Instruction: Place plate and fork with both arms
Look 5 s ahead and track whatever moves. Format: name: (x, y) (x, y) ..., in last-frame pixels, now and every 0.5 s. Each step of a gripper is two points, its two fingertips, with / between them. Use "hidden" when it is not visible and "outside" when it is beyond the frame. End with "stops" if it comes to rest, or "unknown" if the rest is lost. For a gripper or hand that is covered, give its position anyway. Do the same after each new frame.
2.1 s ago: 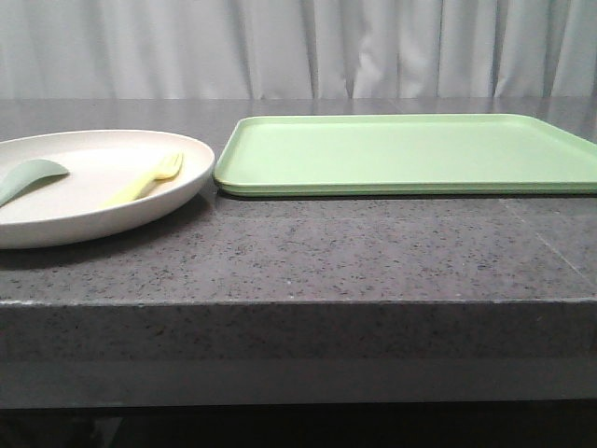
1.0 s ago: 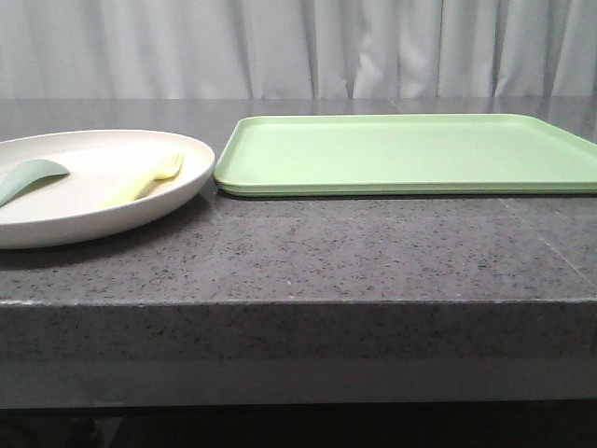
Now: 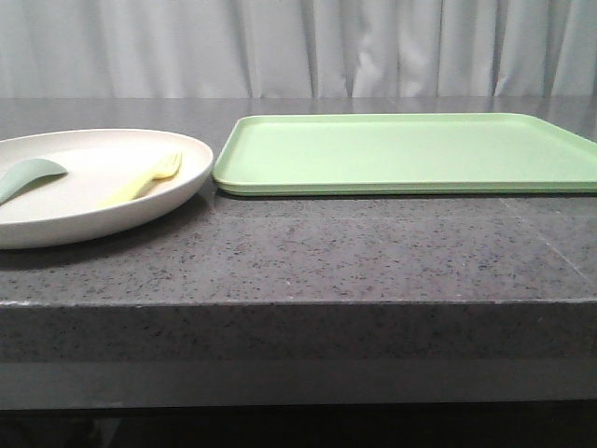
cream round plate: (67, 188) (67, 188) (67, 188) (67, 188) (67, 188) (67, 188) (70, 188) (73, 188) (102, 155) (213, 79) (405, 104)
yellow plastic fork: (143, 181) (143, 181) (143, 181) (143, 181) (143, 181) (143, 181) (145, 181) (147, 180) (169, 160) (284, 78) (458, 109)
grey-green spoon: (23, 181) (23, 181) (23, 181) (23, 181) (23, 181) (23, 181) (26, 181) (29, 180) (55, 142) (166, 77) (345, 103)
robot's left gripper: outside outside outside outside outside outside outside outside outside (100, 70)/(102, 69) (292, 98)/(294, 97)

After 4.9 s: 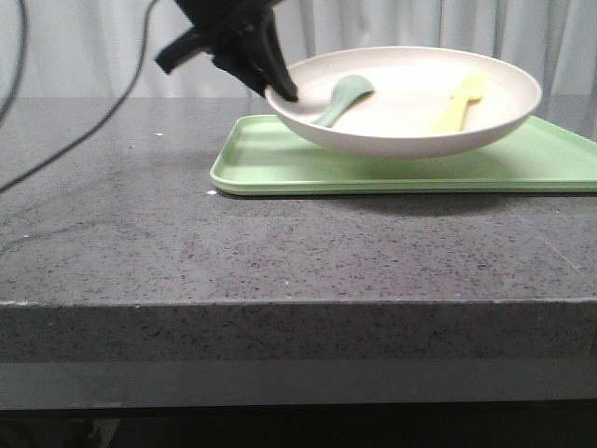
cream round plate: (404, 102) (411, 122) (417, 141) stops
yellow plastic fork: (458, 106) (461, 125) (465, 143) (465, 143) (465, 143) (465, 143) (465, 143) (465, 143) (465, 143) (465, 143) (461, 127)
grey-green spoon: (343, 100) (353, 120) (363, 139) stops
robot's left gripper: (281, 95)/(283, 94) (300, 121)/(303, 119) (299, 112)/(330, 94) (316, 22)/(326, 16) (175, 29)/(175, 29) outside outside outside stops
robot's right gripper: outside outside outside outside outside outside outside outside/(520, 3) (439, 120)/(497, 129) (437, 134)/(485, 142) (455, 131)/(464, 133)

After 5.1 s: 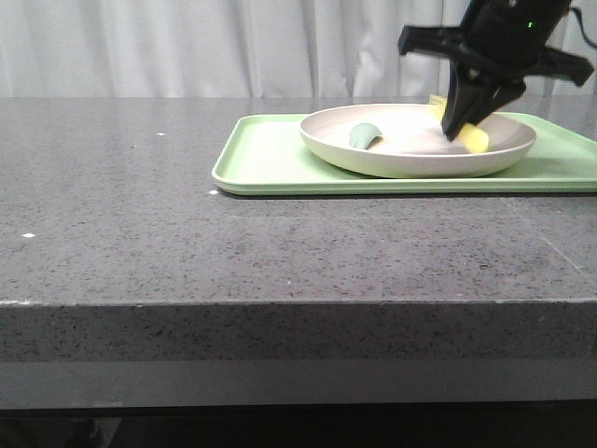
yellow plastic fork: (461, 125) (523, 106) (571, 139) (568, 155) stops
robot's right gripper: (456, 123)/(465, 125) (554, 63)/(564, 64) (568, 138)/(579, 138) (562, 104)/outside outside outside outside outside outside stops

